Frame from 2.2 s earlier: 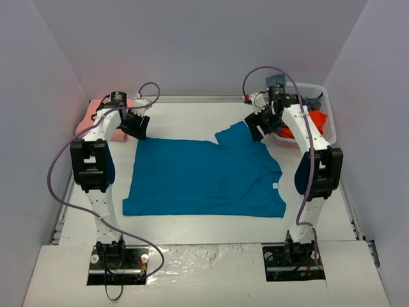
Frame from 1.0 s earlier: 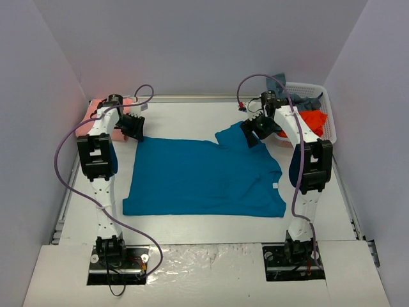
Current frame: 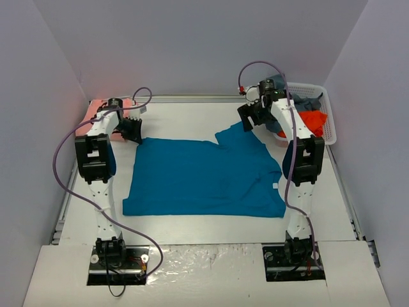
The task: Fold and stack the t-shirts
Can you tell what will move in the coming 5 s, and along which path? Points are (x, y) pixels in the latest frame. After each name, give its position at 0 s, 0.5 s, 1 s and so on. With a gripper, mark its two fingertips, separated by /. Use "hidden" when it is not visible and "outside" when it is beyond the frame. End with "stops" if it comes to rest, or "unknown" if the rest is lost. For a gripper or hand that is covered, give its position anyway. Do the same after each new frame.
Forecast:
robot's left gripper: (141, 143)/(141, 143) (139, 134)/(139, 134) (141, 139)/(141, 139) (141, 139)/(141, 139) (141, 140)/(141, 140) (141, 140)/(141, 140) (141, 140)/(141, 140) (139, 139)/(139, 139) (138, 137)/(138, 137) (136, 148)/(136, 148) (133, 156)/(133, 156)
robot's right gripper: (246, 130)/(257, 124) (240, 128)/(250, 125) (241, 122)/(252, 119) (242, 126)/(250, 124) (244, 125)/(245, 125) (244, 125)/(244, 125) (243, 125)/(243, 125) (247, 123)/(247, 123) (257, 117)/(257, 117) (265, 129)/(265, 129) (267, 149)/(267, 149)

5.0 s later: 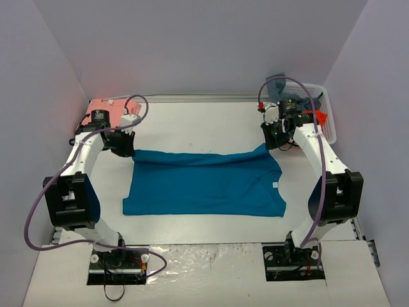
robot's left gripper: (133, 155)/(133, 155) (129, 163)/(129, 163) (127, 165)/(127, 165) (128, 173)/(128, 173) (129, 179)/(131, 180) (130, 176)/(132, 178) (130, 175)/(132, 177) (130, 175)/(132, 176) (129, 172)/(131, 174) (129, 175)/(131, 177) (129, 176)/(131, 177)
robot's right gripper: (267, 148)/(267, 148) (270, 156)/(270, 156) (271, 165)/(271, 165) (271, 170)/(271, 170) (265, 179)/(270, 175) (260, 175)/(264, 172) (254, 179)/(257, 177) (252, 179)/(252, 179) (253, 190)/(253, 190) (250, 200)/(252, 196) (249, 203)/(251, 199)

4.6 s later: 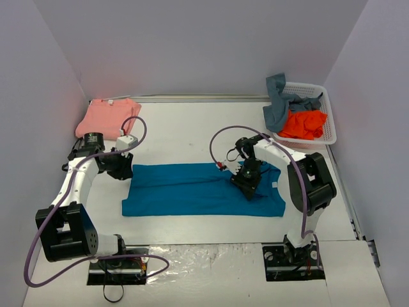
robot's left gripper: (129, 175)/(131, 177) (130, 177)/(132, 178) (129, 181)/(131, 182) (129, 180)/(131, 182) (129, 181)/(131, 182) (129, 180)/(131, 181) (129, 179)/(131, 181) (131, 179)/(134, 181) (141, 182)/(143, 183) stops
robot's right gripper: (249, 201)/(251, 197) (248, 204)/(250, 199) (244, 211)/(246, 206) (238, 204)/(240, 197) (244, 182)/(247, 175) (246, 177)/(251, 171) (237, 193)/(241, 186) (251, 183)/(256, 177) (250, 180)/(255, 175) (251, 181)/(256, 176) (251, 184)/(256, 179)

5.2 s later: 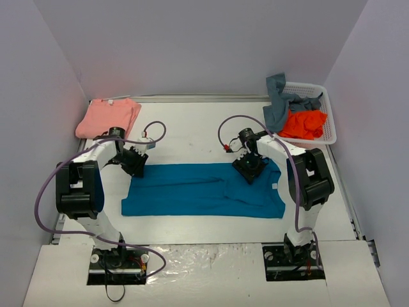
teal t-shirt: (205, 189) (205, 189) (205, 189) (205, 189) (205, 189) (206, 189) (206, 190) (206, 190) (206, 184) (203, 165) (211, 166)
robot's left gripper: (140, 176)/(142, 177) (141, 180)/(142, 181) (141, 182)/(141, 182) (138, 181)/(138, 181) (138, 190)/(138, 190) (136, 187)/(137, 188) (145, 177)/(145, 177) (149, 179)/(149, 179) (149, 179)/(149, 179) (153, 180)/(153, 180) (189, 194)/(189, 194)
robot's right gripper: (251, 184)/(256, 179) (251, 185)/(256, 180) (251, 185)/(256, 180) (251, 185)/(256, 180) (251, 185)/(256, 180) (251, 185)/(256, 180) (256, 183)/(261, 178) (262, 186)/(262, 186) (260, 180)/(260, 180) (243, 132)/(243, 132) (231, 123)/(231, 123)

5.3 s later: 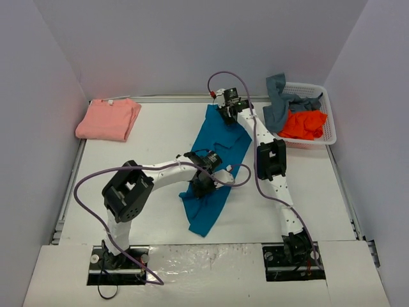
teal t-shirt: (217, 168) (220, 169) (222, 169) (222, 169) (222, 169) (221, 169) (217, 164) (219, 151) (220, 146) stops
robot's left gripper: (199, 198)/(199, 198) (210, 206)/(210, 206) (205, 204)/(205, 204) (187, 175)/(187, 175) (158, 152)/(158, 152) (147, 147)/(147, 147) (143, 148)/(143, 148) (142, 149)/(142, 149) (143, 148)/(143, 148) (144, 146)/(145, 146) (171, 167)/(173, 171)
robot's right gripper: (228, 122)/(228, 122) (220, 120)/(220, 120) (218, 121)/(218, 121) (234, 119)/(234, 119) (237, 153)/(237, 153) (232, 162)/(232, 162) (227, 153)/(227, 153) (228, 134)/(228, 134) (228, 132)/(228, 132) (237, 127)/(240, 125) (260, 167)/(268, 161)

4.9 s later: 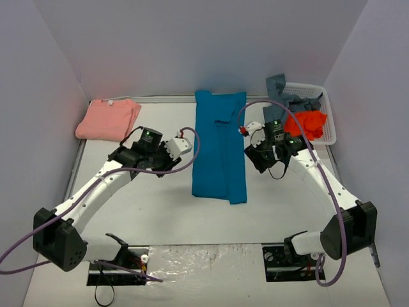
robot's left gripper: (166, 164)/(169, 168) (190, 185)/(191, 190) (194, 188)/(195, 193) (193, 192)/(193, 197) (192, 194)/(192, 195) (194, 194)/(194, 194) (191, 191)/(191, 191) (192, 193)/(192, 193) stops
robot's right gripper: (257, 166)/(265, 159) (266, 171)/(275, 166) (266, 171)/(276, 167) (266, 172)/(276, 167) (266, 172)/(276, 167) (266, 172)/(277, 166) (256, 171)/(263, 163) (246, 193)/(248, 184) (242, 202)/(242, 196) (240, 204)/(241, 198) (240, 206)/(241, 200)

